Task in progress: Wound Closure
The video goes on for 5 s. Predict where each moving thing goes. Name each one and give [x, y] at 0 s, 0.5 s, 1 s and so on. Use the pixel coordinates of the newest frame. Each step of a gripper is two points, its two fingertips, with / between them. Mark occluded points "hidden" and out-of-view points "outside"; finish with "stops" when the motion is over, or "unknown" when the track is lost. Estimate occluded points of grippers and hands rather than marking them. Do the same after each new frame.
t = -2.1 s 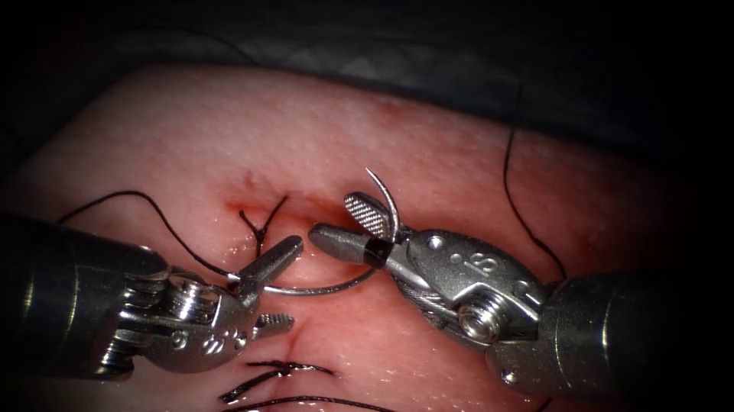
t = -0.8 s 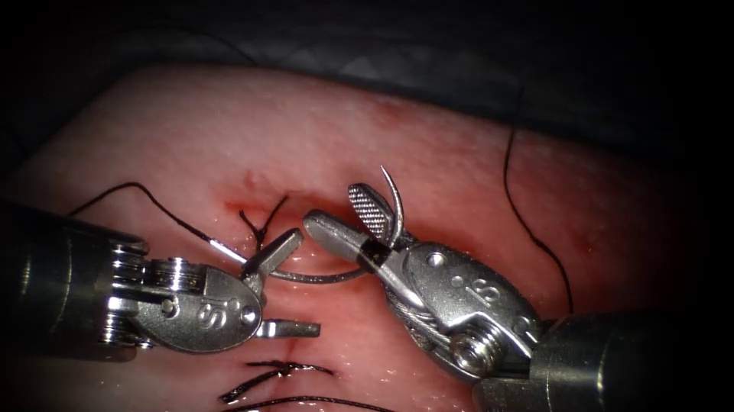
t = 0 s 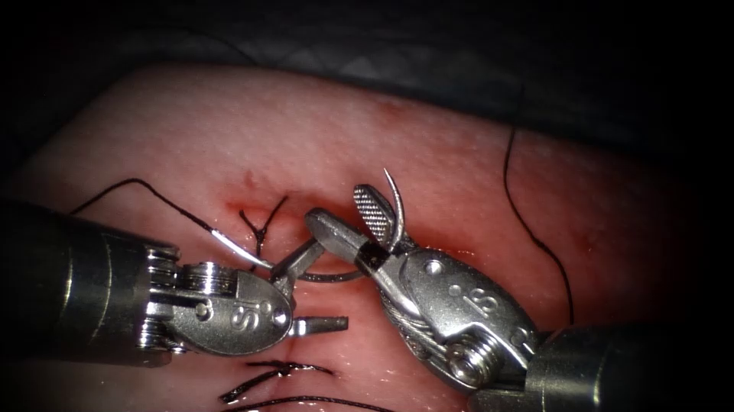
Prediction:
curved suture needle: [333, 247] [328, 246] [322, 223] [306, 193] [282, 181] [275, 220] [292, 261] [334, 291] [339, 291] [345, 273] [352, 251]
black suture thread: [138, 195] [140, 195] [142, 172] [113, 159] [103, 157] [120, 162] [143, 166] [172, 174] [174, 174] [180, 174] [187, 174]
left gripper: [325, 241]/[347, 324] [346, 269]/[347, 292] [331, 241]/[335, 263] [316, 199]/[314, 224] [301, 181]/[294, 205] [310, 223]/[301, 240] [329, 272]/[318, 285] [369, 298]/[358, 310] [376, 295]/[364, 306] [381, 274]/[359, 305] [385, 249]/[351, 305]
right gripper: [310, 214]/[359, 187] [303, 215]/[356, 188] [296, 214]/[369, 173] [305, 241]/[376, 188] [342, 249]/[398, 192] [377, 232]/[410, 179] [358, 213]/[367, 175] [329, 209]/[331, 175] [318, 216]/[320, 181] [317, 202]/[319, 177] [320, 184]/[321, 171]

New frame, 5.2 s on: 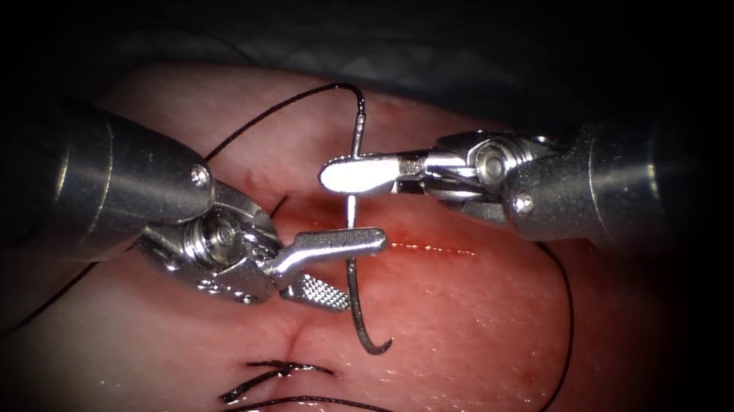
curved suture needle: [354, 243] [357, 224] [354, 226] [348, 219] [343, 207] [337, 194] [336, 191] [341, 196] [346, 201] [350, 199] [372, 200]
black suture thread: [189, 174] [195, 169] [199, 161] [198, 154] [198, 147] [200, 134] [200, 130] [204, 132] [206, 134] [203, 133] [215, 136]
left gripper: [387, 239]/[347, 304] [392, 260]/[353, 325] [383, 256]/[364, 321] [374, 270]/[363, 316] [369, 286]/[360, 307] [359, 271]/[351, 293] [359, 267]/[350, 289] [366, 273]/[358, 294] [372, 279]/[364, 300] [373, 256]/[356, 307] [364, 208]/[342, 315]
right gripper: [321, 176]/[322, 168] [328, 156]/[330, 149] [331, 149]/[334, 134] [328, 142]/[331, 125] [326, 133]/[331, 116] [352, 135]/[365, 99] [359, 155]/[367, 121] [338, 164]/[346, 132] [315, 165]/[323, 140] [310, 156]/[313, 148] [332, 153]/[335, 145]

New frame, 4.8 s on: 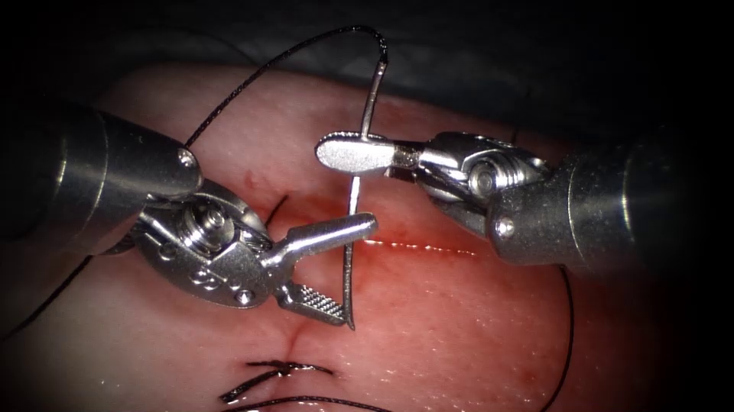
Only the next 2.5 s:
curved suture needle: [357, 195] [395, 207] [437, 201] [458, 217] [468, 236] [458, 245]
black suture thread: [204, 132] [232, 143] [262, 151] [264, 154] [262, 156] [256, 159]
left gripper: [375, 223]/[345, 317] [347, 185]/[336, 312] [344, 207]/[336, 299] [309, 203]/[306, 292] [303, 200]/[304, 280] [294, 194]/[293, 282]
right gripper: [317, 152]/[319, 145] [356, 154]/[359, 145] [405, 137]/[409, 125] [431, 148]/[440, 130] [444, 159]/[455, 141] [434, 167]/[444, 148]

